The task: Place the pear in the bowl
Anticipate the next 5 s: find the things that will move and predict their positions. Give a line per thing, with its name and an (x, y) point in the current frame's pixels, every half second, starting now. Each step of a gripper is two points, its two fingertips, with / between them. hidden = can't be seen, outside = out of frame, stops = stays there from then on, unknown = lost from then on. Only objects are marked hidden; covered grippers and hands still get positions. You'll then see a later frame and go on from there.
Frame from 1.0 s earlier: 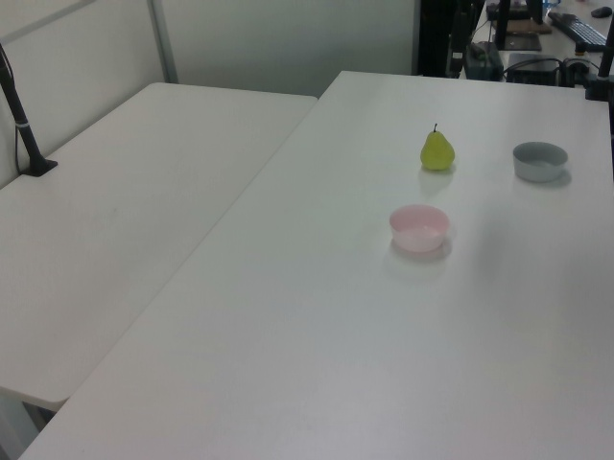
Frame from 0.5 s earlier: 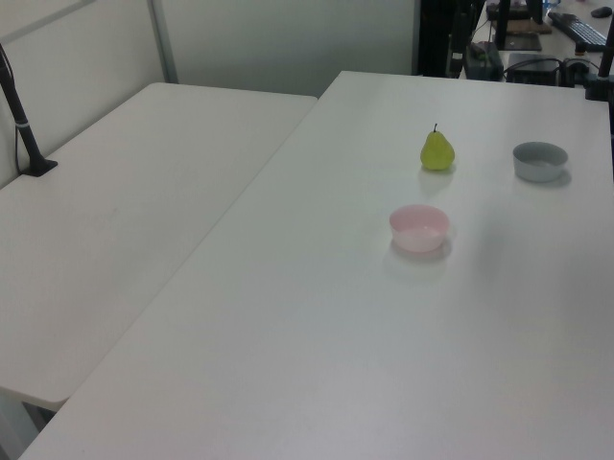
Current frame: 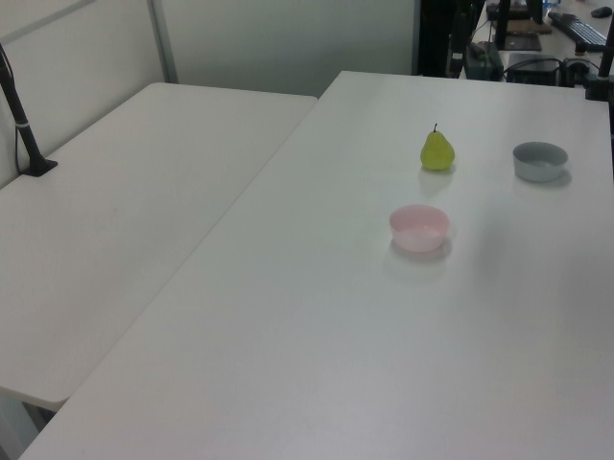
green pear: (437, 151) (437, 151) (437, 151) (437, 151) (437, 151) (437, 151) (437, 151) (437, 148) (444, 103) (464, 73) (448, 106)
gripper: (460, 55)/(455, 71) (460, 55)/(455, 72) (461, 54)/(457, 70) (471, 44)/(480, 60) (467, 66)/(467, 83) (447, 111)/(442, 129) (445, 135)/(440, 153) (442, 144)/(438, 156) (448, 98)/(444, 109) (473, 64)/(473, 74) (457, 90)/(458, 101)

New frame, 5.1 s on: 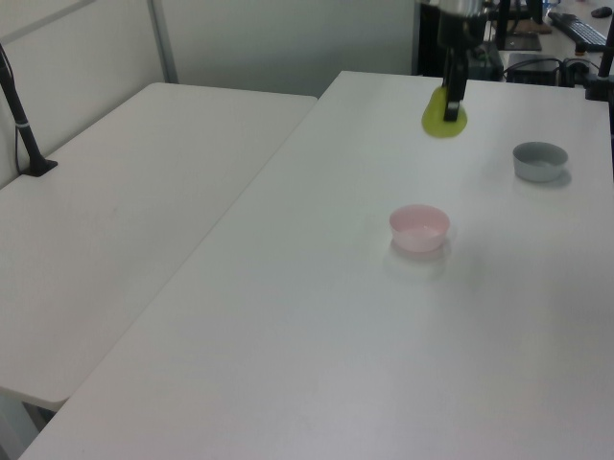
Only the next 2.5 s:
green pear: (444, 113) (419, 185) (416, 213) (419, 222) stops
gripper: (448, 109)/(449, 121) (423, 180)/(423, 194) (420, 208)/(419, 223) (421, 205)/(417, 226) (432, 152)/(426, 173) (479, 60)/(467, 76)

